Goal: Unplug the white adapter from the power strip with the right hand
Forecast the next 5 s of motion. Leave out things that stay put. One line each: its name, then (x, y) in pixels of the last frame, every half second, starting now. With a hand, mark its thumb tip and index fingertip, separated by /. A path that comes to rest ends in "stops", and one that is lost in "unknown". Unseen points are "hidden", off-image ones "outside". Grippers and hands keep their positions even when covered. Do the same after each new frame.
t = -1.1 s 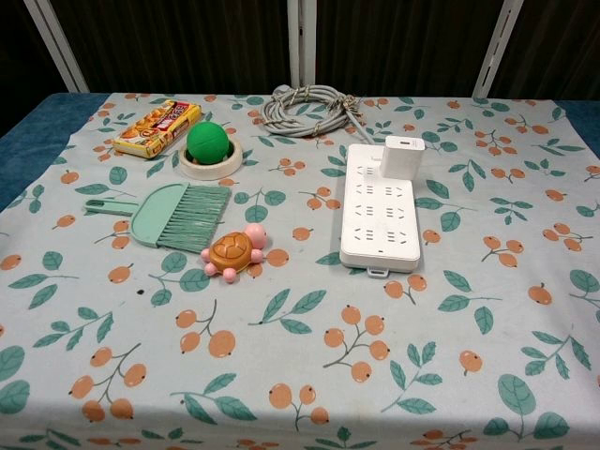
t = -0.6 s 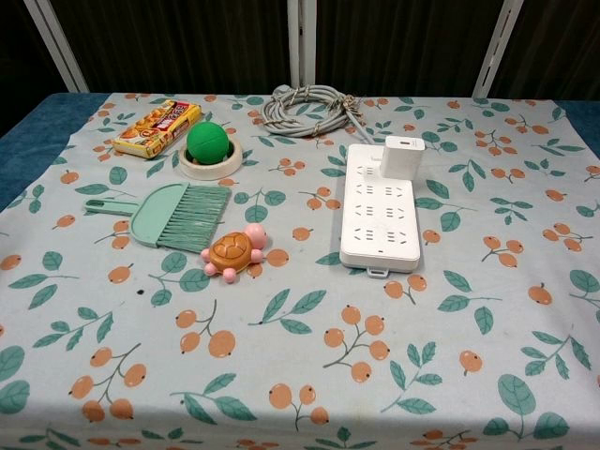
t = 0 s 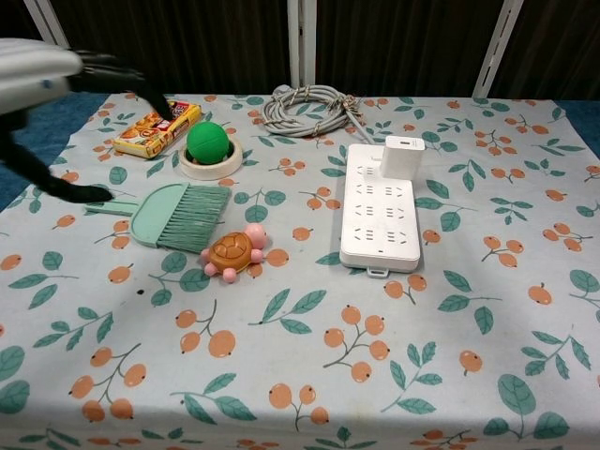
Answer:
white adapter: (402, 157) (402, 157) (402, 157) (402, 157) (403, 157) (404, 157) (403, 157) (405, 158) (409, 150) (413, 137) (466, 172)
left robot hand: (112, 195)/(171, 118) (270, 243)/(333, 194) (312, 276)/(372, 235) (322, 286)/(384, 243) (328, 288)/(390, 242) (331, 290)/(394, 241) (330, 288)/(391, 236) (329, 285)/(388, 232) (328, 284)/(386, 232) (327, 284)/(385, 232) (300, 241)/(355, 179)
right robot hand: outside (456, 106)/(432, 68) (403, 145)/(385, 118) (402, 165)/(388, 139) (404, 168)/(388, 144) (402, 170)/(382, 153) (398, 165)/(381, 156) (398, 162)/(383, 157) (403, 151)/(387, 147) (409, 135)/(392, 130) (465, 165)/(443, 162)

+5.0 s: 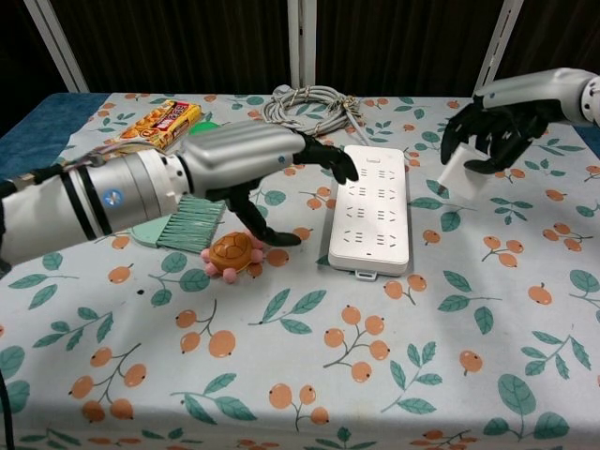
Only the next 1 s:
white adapter: (466, 172) (513, 253) (513, 253)
left robot hand: (300, 241)/(355, 179) (162, 141)/(190, 73) outside
right robot hand: (465, 165)/(443, 162) (491, 173)/(461, 137) outside

